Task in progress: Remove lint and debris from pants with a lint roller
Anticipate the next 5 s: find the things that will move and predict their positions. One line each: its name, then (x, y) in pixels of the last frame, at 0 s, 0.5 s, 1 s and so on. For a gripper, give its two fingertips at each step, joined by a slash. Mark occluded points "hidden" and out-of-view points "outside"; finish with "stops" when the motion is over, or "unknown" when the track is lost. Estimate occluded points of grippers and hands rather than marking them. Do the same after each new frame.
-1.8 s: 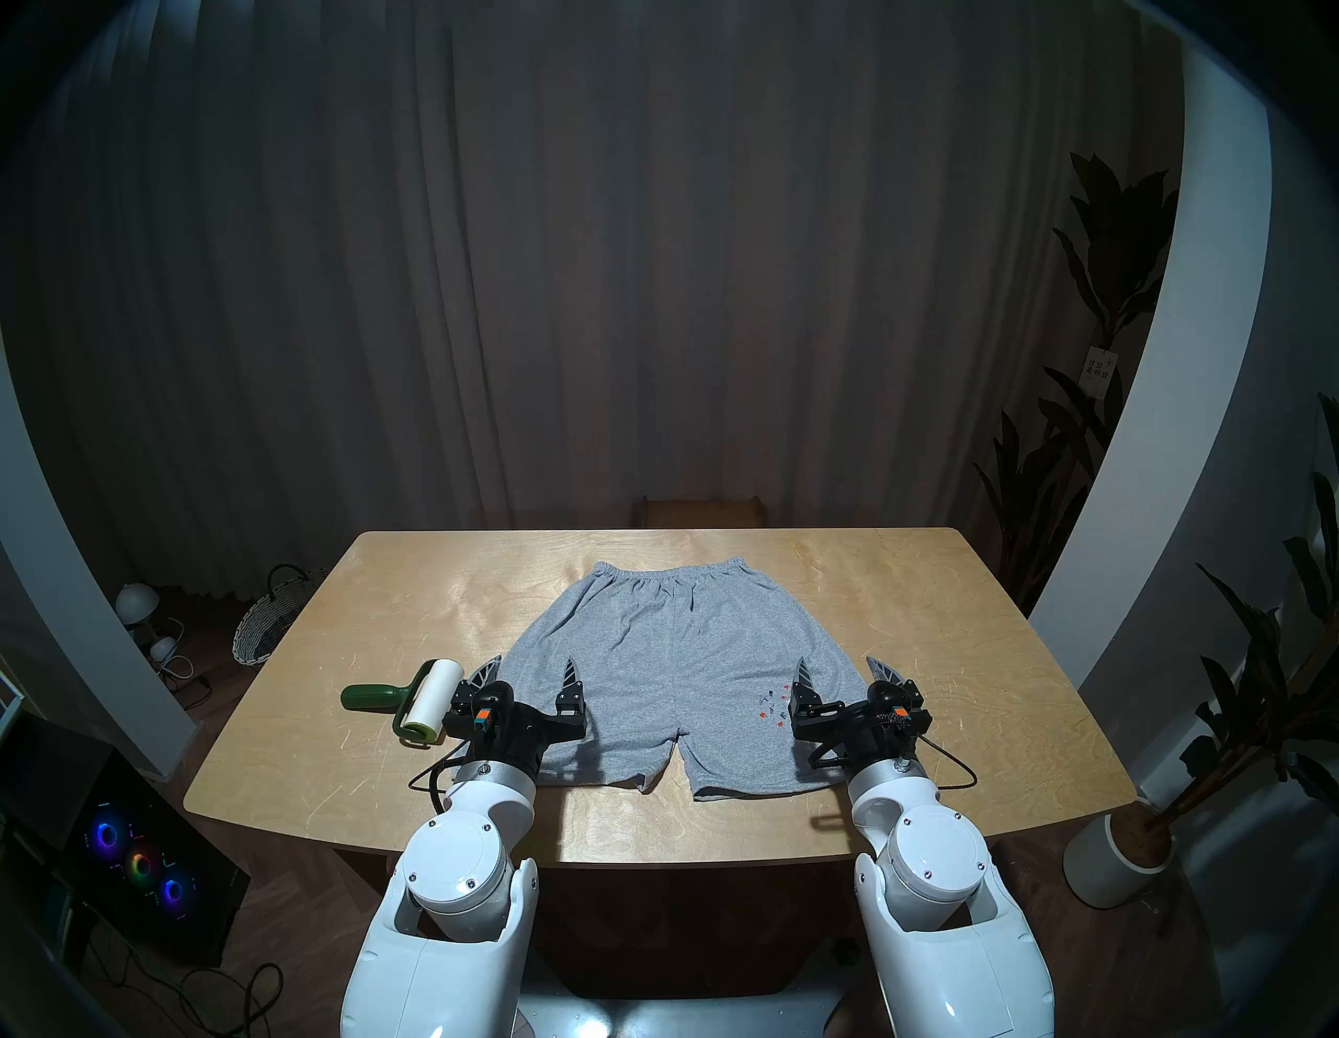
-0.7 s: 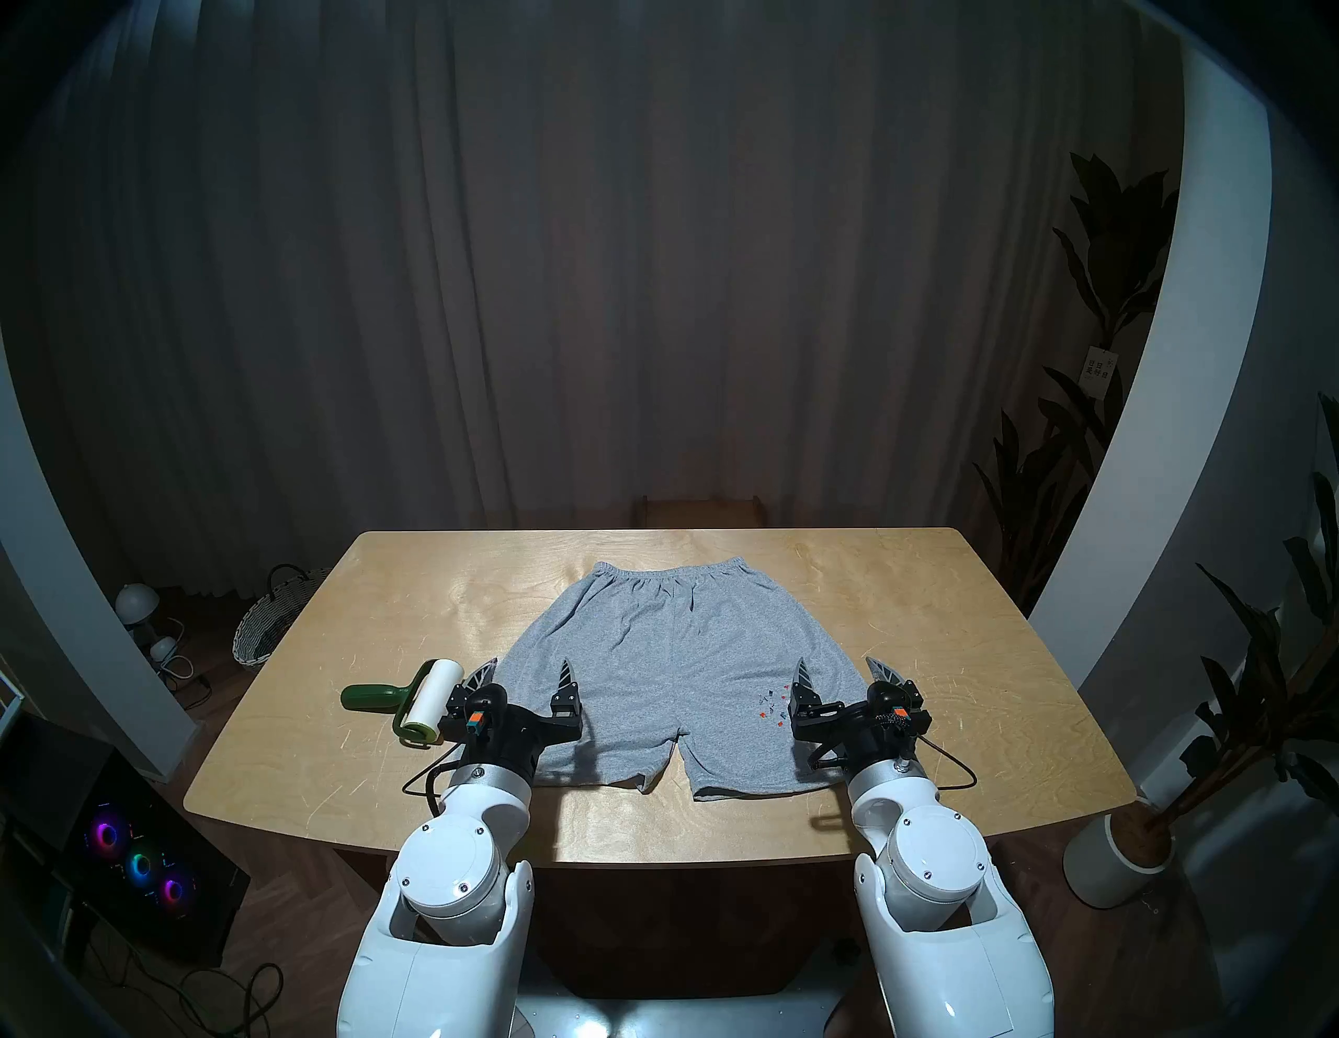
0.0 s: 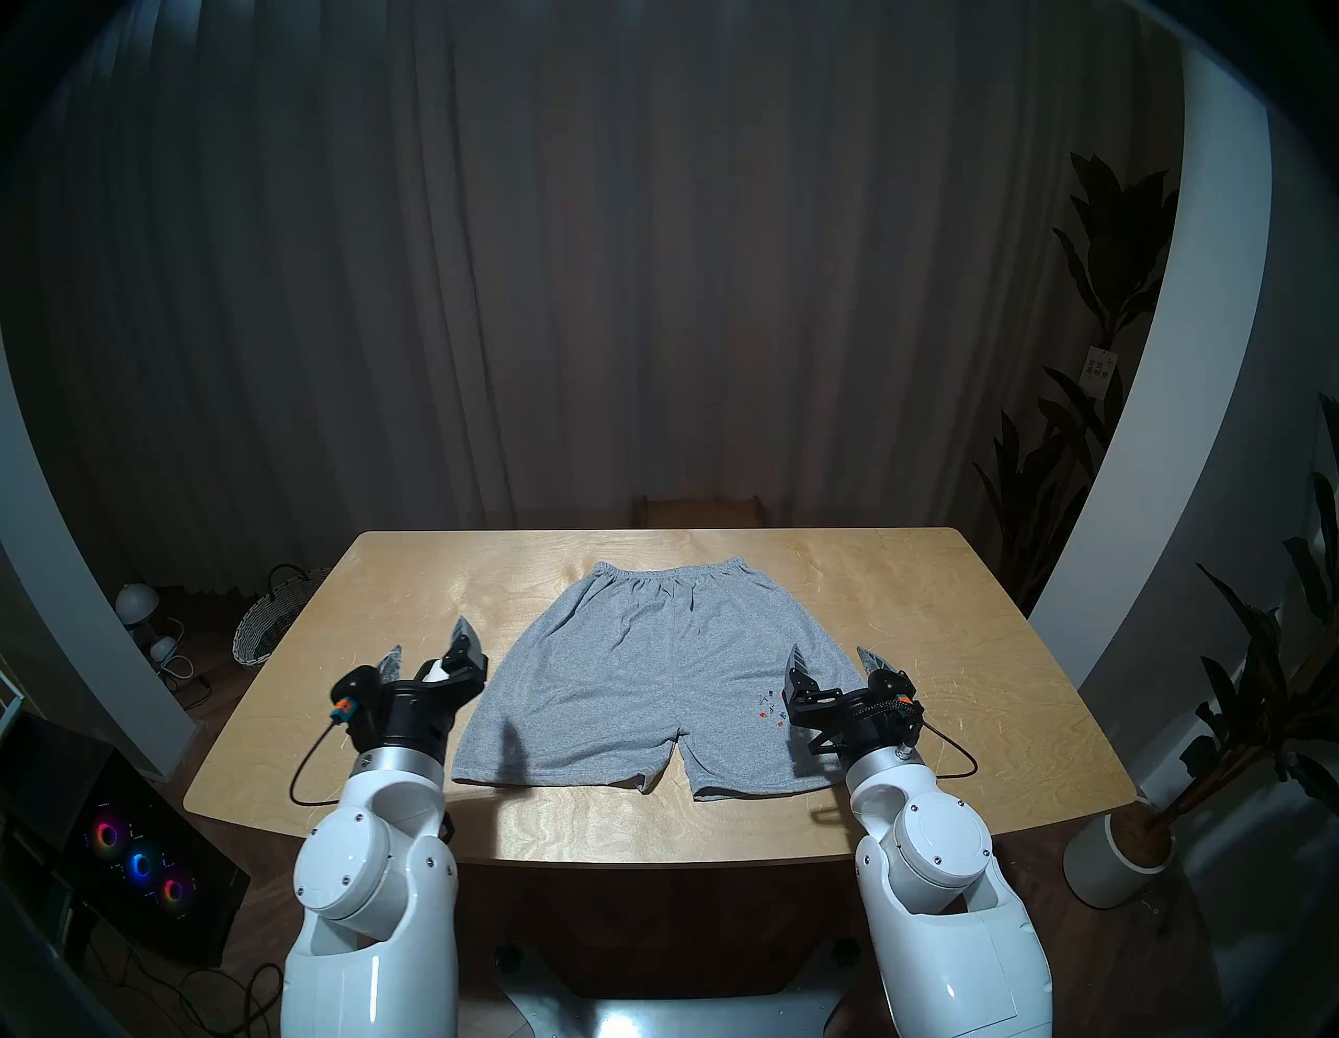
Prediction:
robot's left gripper: (400, 647)/(457, 620) (350, 672)/(388, 634) (317, 692)/(329, 648) (334, 717)/(335, 668) (350, 720)/(350, 669) (373, 718)/(371, 665) (379, 710)/(374, 658) (387, 697)/(381, 647) (393, 689)/(387, 642) (395, 683)/(390, 639) (394, 674)/(392, 649)
robot's right gripper: (853, 648)/(794, 646) (872, 615)/(812, 623) (885, 595)/(824, 610) (892, 581)/(828, 597) (914, 563)/(848, 576) (931, 558)/(862, 568) (935, 552)/(866, 562) (943, 544)/(873, 553) (944, 537)/(874, 547) (945, 531)/(875, 541) (940, 519)/(870, 531)

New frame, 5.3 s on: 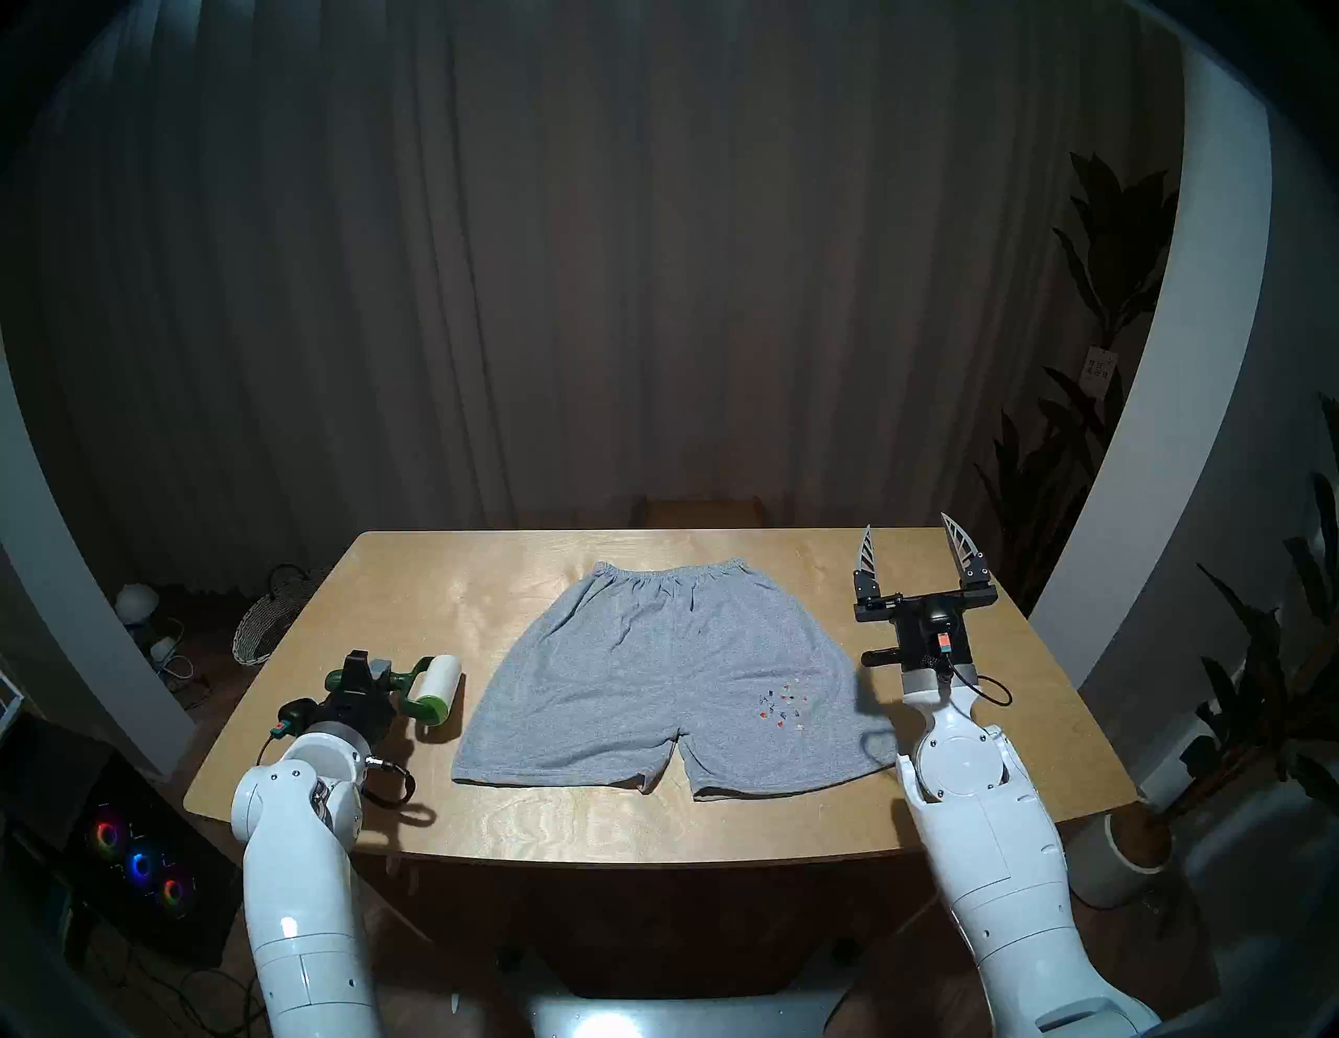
green lint roller: (408, 686) (379, 622) (468, 599) (564, 596) (626, 603) (639, 618) (669, 634) (716, 635) (740, 638) (754, 642) (776, 646)
robot's left gripper: (389, 668)/(389, 661) (361, 590)/(361, 583) (447, 554)/(449, 547) (555, 554)/(559, 547) (625, 562)/(631, 557) (620, 572)/(626, 566) (662, 605)/(669, 600) (712, 590)/(719, 586) (718, 596)/(726, 592) (746, 597)/(755, 594) (765, 599)/(774, 597)
robot's right gripper: (939, 515)/(869, 526) (941, 519)/(873, 528) (950, 541)/(887, 555) (967, 541)/(909, 558) (951, 550)/(897, 571) (919, 590)/(870, 615) (935, 618)/(893, 642) (925, 623)/(888, 643) (903, 618)/(866, 637) (904, 632)/(864, 655) (894, 636)/(854, 663)

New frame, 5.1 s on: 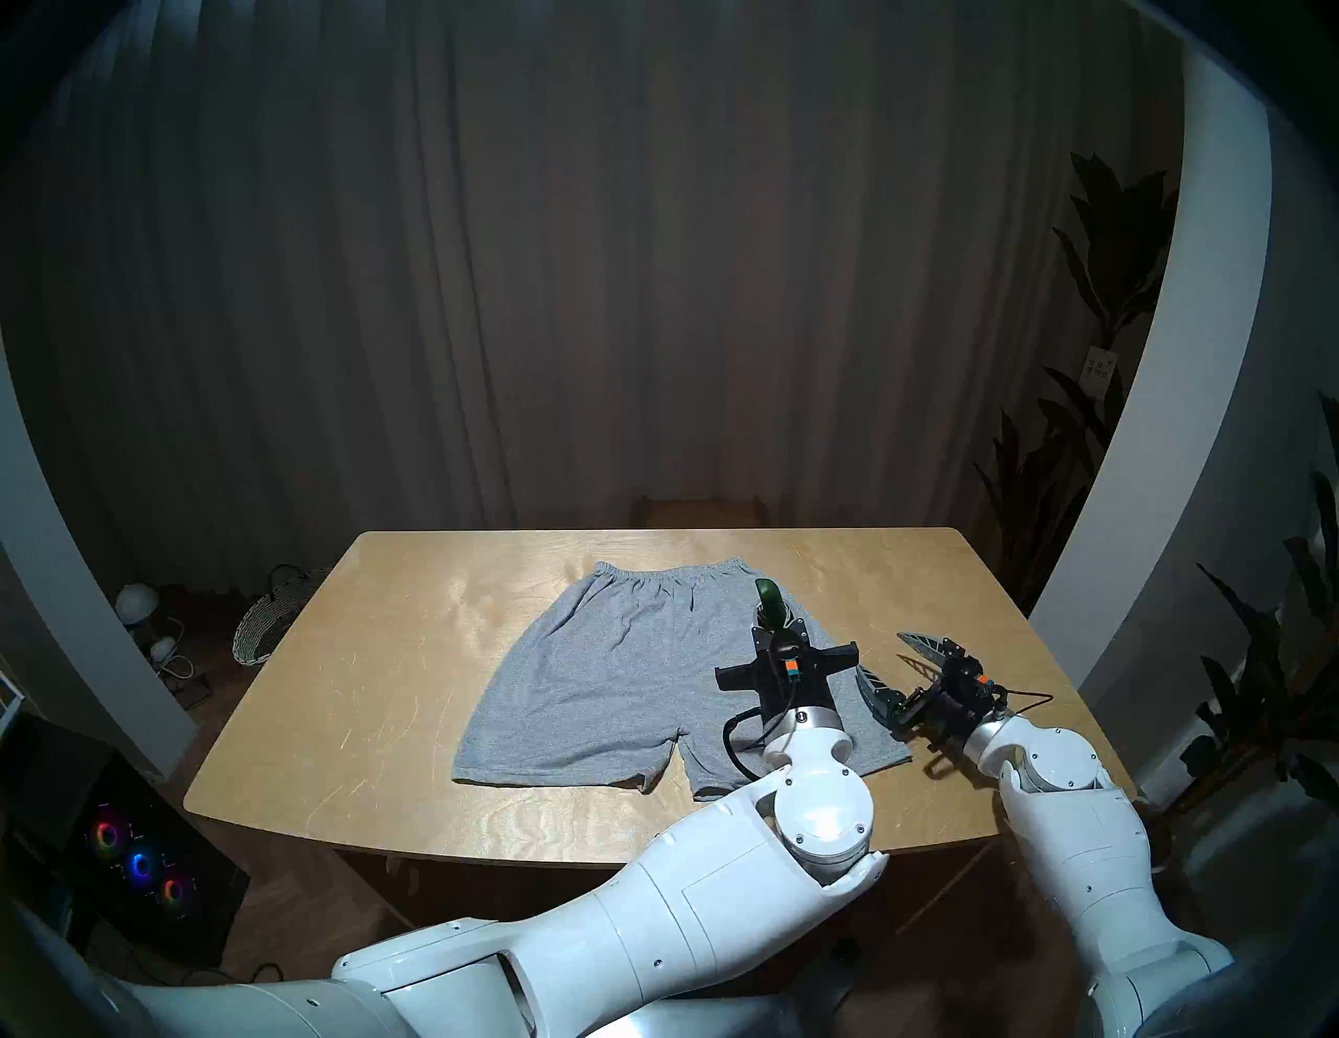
green lint roller: (780, 647) (790, 643) (800, 639) (808, 636) (811, 644) (815, 648) (820, 650) (824, 656) (824, 663) (822, 668) (810, 674)
robot's left gripper: (768, 599)/(778, 597) (795, 596)/(805, 594) (799, 602)/(808, 601) (800, 597)/(809, 596) (809, 608)/(818, 608) (809, 612)/(818, 612) (825, 614)/(834, 613) (818, 622)/(827, 621) (819, 630)/(828, 630) (817, 632)/(826, 632) (806, 637)/(814, 636)
robot's right gripper: (896, 636)/(856, 664) (897, 620)/(857, 650) (894, 616)/(857, 648) (895, 622)/(861, 652) (886, 649)/(850, 678) stops

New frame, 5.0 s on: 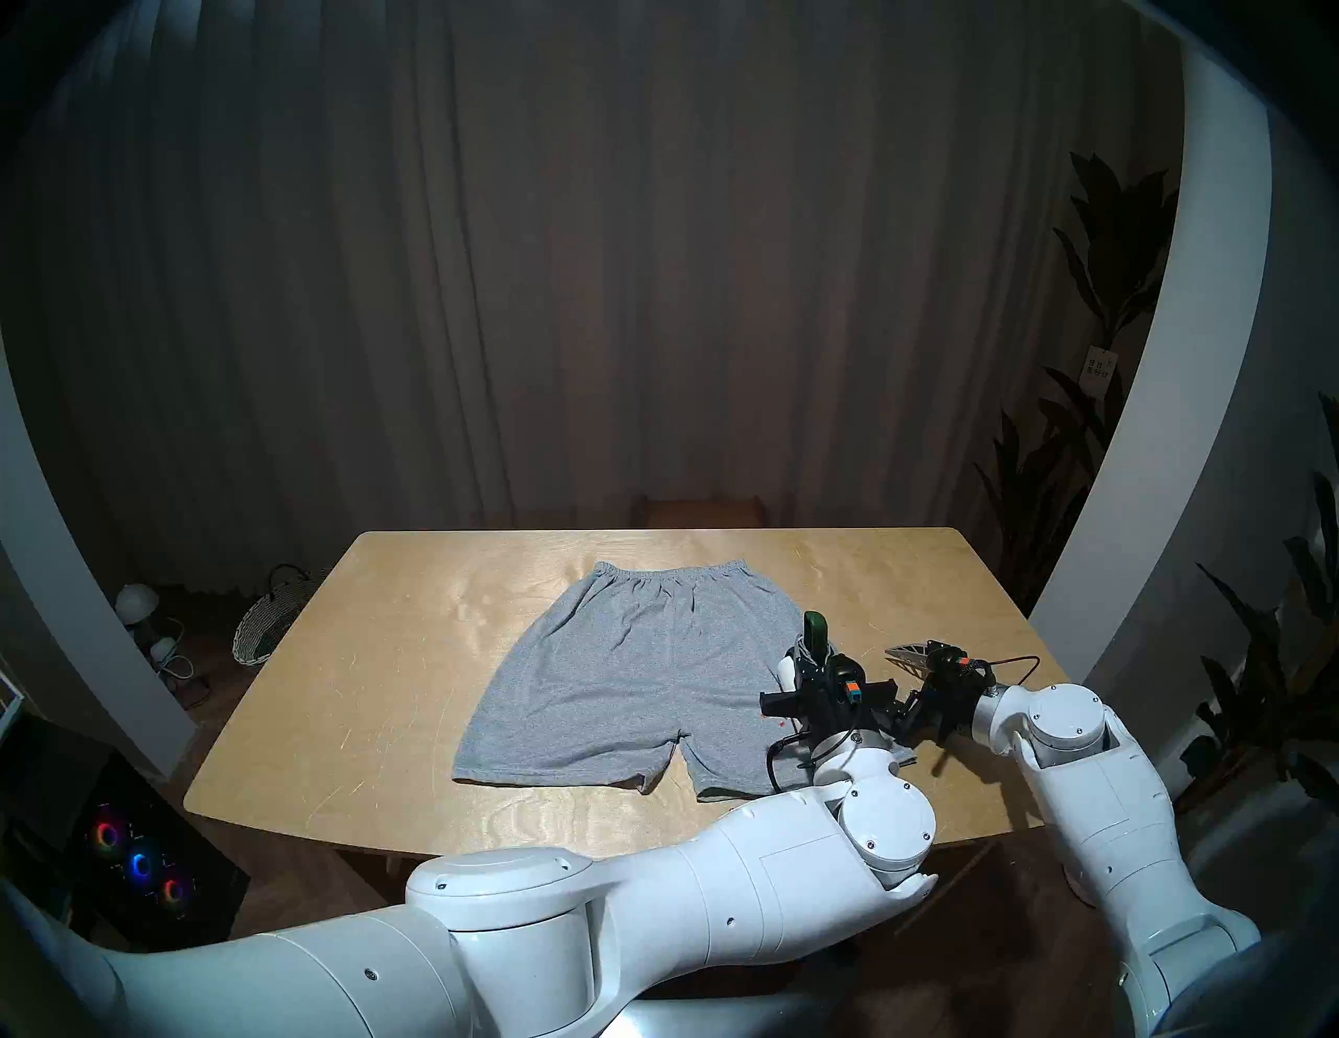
green lint roller: (810, 674) (810, 680) (811, 683) (807, 683) (799, 684) (778, 684) (757, 685) (733, 689) (714, 693) (702, 696) (682, 691)
robot's left gripper: (806, 637)/(814, 636) (806, 643)/(815, 642) (806, 647)/(815, 646) (809, 647)/(817, 646) (792, 653)/(800, 653) (772, 655)/(778, 655) (751, 658)/(758, 657) (726, 663)/(732, 662) (702, 664)/(708, 663) (700, 672)/(706, 671) (675, 661)/(681, 660)

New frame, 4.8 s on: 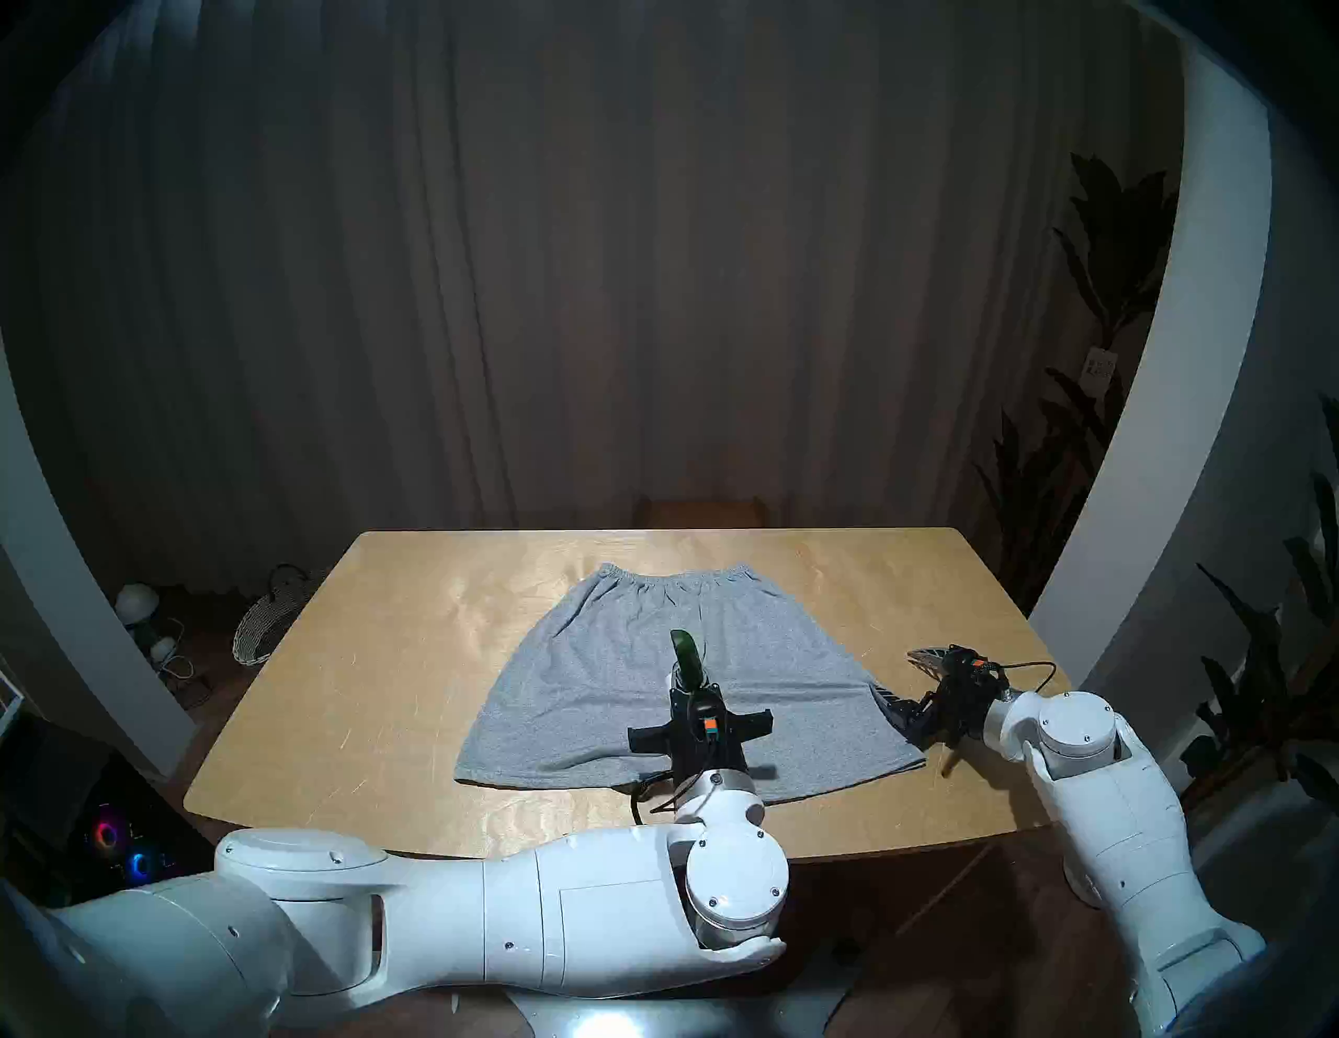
green lint roller: (690, 693) (670, 689) (647, 686) (627, 660) (600, 614) (510, 609) (415, 603) (367, 584) (338, 561) (340, 555) (349, 554)
robot's left gripper: (684, 663)/(691, 662) (663, 660)/(669, 659) (640, 657)/(647, 656) (627, 637)/(634, 636) (600, 574)/(606, 572) (502, 577)/(507, 575) (402, 573)/(407, 571) (364, 559)/(369, 557) (335, 527)/(340, 526) (343, 534)/(348, 534) (358, 531)/(362, 530)
robot's right gripper: (906, 656)/(870, 688) (906, 655)/(870, 688) (907, 655)/(870, 688) (906, 656)/(869, 688) (889, 643)/(850, 673) (892, 598)/(850, 627) (898, 575)/(853, 602) (883, 559)/(836, 585) (874, 559)/(825, 582) (887, 568)/(836, 588) (899, 578)/(846, 597)

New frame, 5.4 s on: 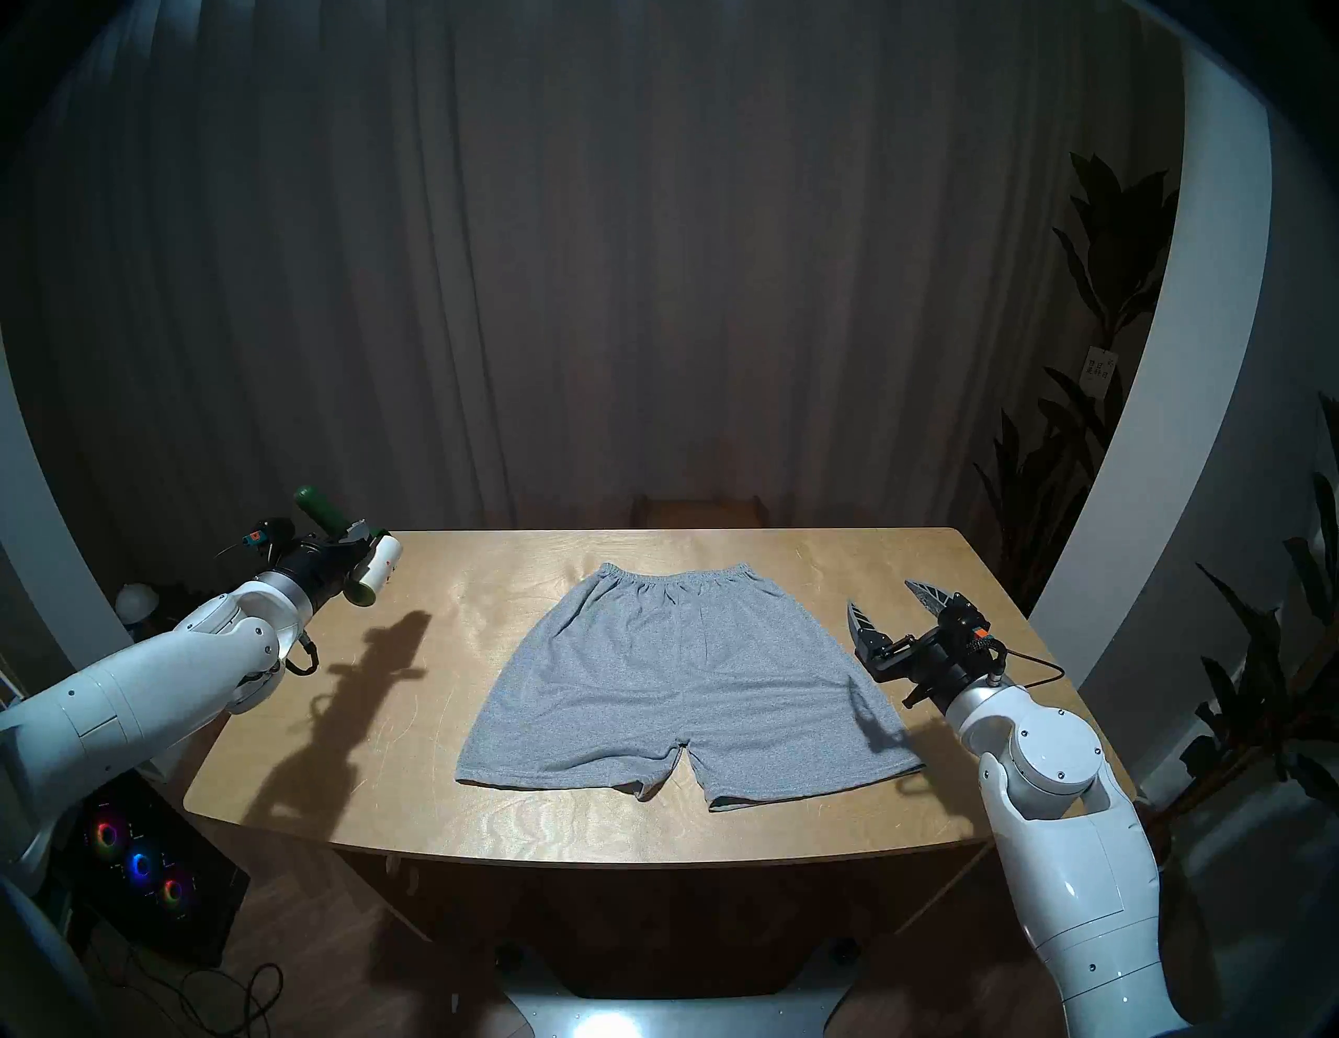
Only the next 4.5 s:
green lint roller: (356, 553) (358, 540) (362, 540) (371, 547) (378, 557) (385, 578) (390, 605) (395, 610) (405, 593) (400, 597)
robot's left gripper: (362, 526)/(366, 524) (360, 511)/(362, 508) (360, 515)/(360, 512) (367, 522)/(367, 519) (380, 548)/(380, 544) (379, 550)/(379, 546) (393, 585)/(396, 583) (396, 594)/(400, 593) (420, 554)/(423, 552) (395, 576)/(397, 573)
robot's right gripper: (903, 583)/(849, 602) (912, 583)/(856, 602) (920, 585)/(862, 603) (924, 589)/(865, 607) (927, 592)/(869, 609) (929, 597)/(872, 613) (929, 598)/(871, 614) (931, 598)/(873, 613) stops

